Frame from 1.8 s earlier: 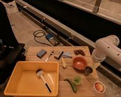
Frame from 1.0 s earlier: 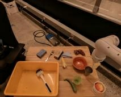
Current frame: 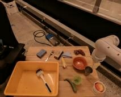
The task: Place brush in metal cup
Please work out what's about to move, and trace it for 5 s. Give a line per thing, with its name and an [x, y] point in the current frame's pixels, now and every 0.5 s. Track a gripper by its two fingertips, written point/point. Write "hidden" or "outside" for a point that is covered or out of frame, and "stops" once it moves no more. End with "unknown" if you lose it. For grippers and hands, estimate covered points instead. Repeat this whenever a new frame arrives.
robot's right gripper: [94, 69]/[91, 58] [91, 67]/[87, 56] [81, 66]/[74, 56] [81, 66]/[73, 56] [72, 64]/[63, 55] [57, 65]/[45, 60] [54, 67]/[42, 64] [51, 68]/[38, 67] [50, 71]/[38, 71] [49, 77]/[37, 77] [48, 78]/[37, 78]

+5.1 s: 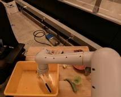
white and black dish brush: [43, 80] [43, 80] [44, 80] [45, 80] [42, 79] [40, 75] [45, 69] [56, 63] [68, 59] [68, 59] [74, 58]
robot's right gripper: [48, 78]/[37, 78] [49, 78]/[38, 79] [49, 80]/[39, 80] [45, 80]/[42, 80] [42, 79]/[39, 80] [39, 74]/[36, 75] [46, 68]/[43, 68] [60, 60]/[57, 59] [71, 57]/[68, 56] [71, 57]/[68, 56] [76, 58]/[74, 56]

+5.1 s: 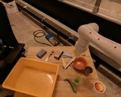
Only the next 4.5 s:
white and black dish brush: [75, 58] [78, 61] [82, 64] [82, 66] [82, 68] [82, 70] [82, 71] [83, 73] [83, 75] [84, 78]
robot's right gripper: [78, 58]/[76, 56] [83, 62]/[81, 60] [84, 65]/[83, 63] [84, 66]/[83, 64] [85, 69]/[84, 67] [84, 72]/[83, 69] [85, 76]/[81, 67] [85, 75]/[80, 65] [87, 75]/[82, 64] [90, 70]/[86, 59]

